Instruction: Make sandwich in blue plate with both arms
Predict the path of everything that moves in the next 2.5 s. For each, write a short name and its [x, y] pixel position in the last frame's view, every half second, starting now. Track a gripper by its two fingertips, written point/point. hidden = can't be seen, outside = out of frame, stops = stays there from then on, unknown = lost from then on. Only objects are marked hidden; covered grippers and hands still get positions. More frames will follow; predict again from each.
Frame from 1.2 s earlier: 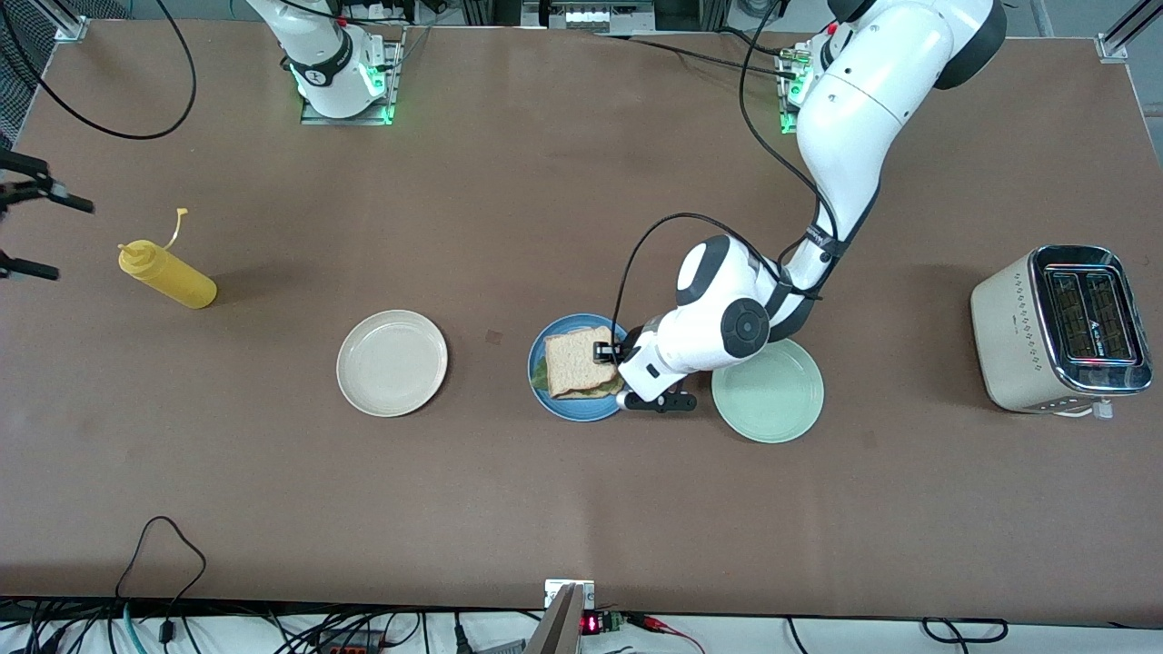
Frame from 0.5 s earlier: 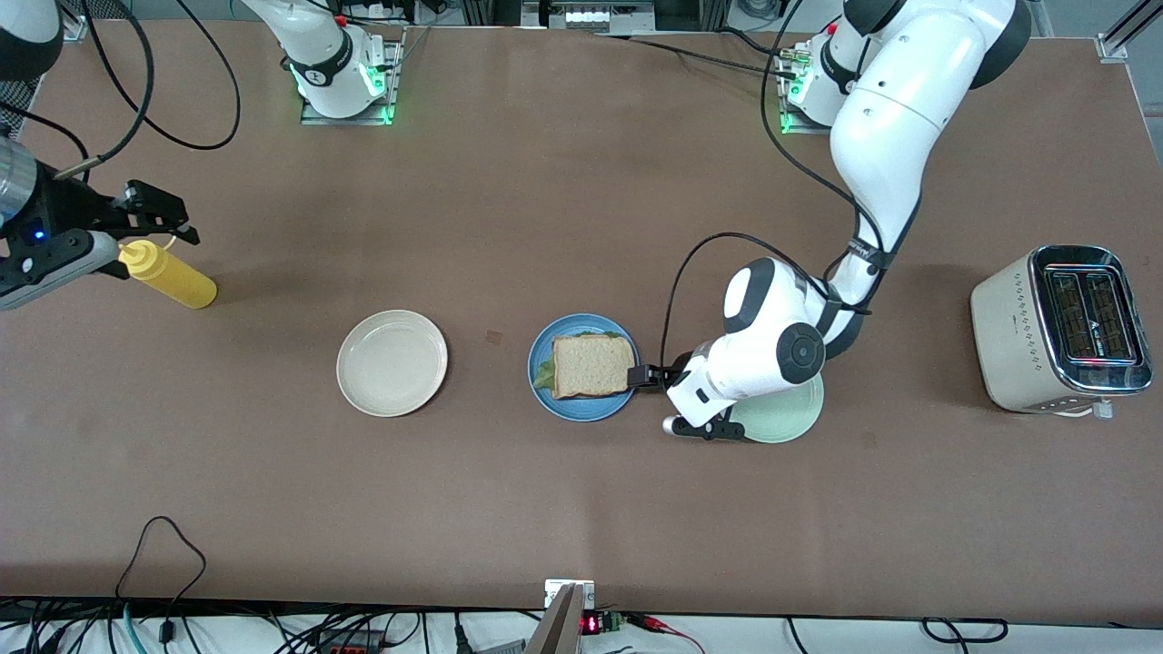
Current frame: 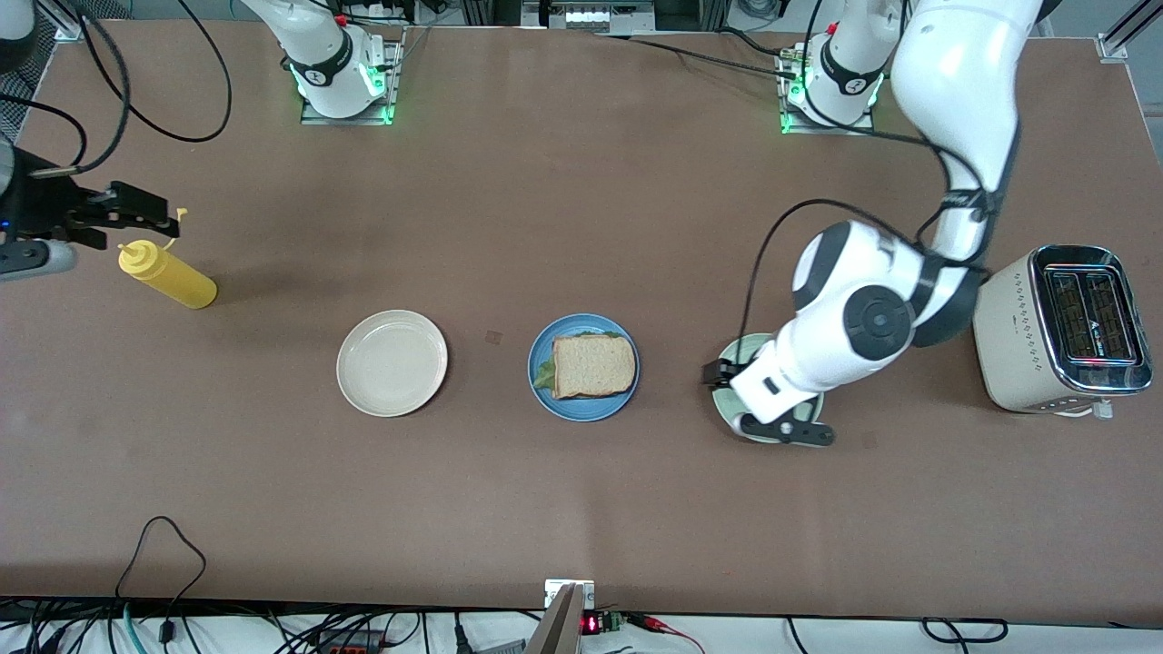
robot's left gripper: [711, 387]/[765, 396] [836, 378]/[897, 378] [951, 334]/[1021, 335] [991, 255]/[1064, 255] [982, 230]/[1054, 231] [957, 241]/[1028, 245]
robot's right gripper: [107, 243]/[174, 232] [59, 249]/[131, 246] [79, 240]/[150, 236] [77, 233]/[150, 230] stops

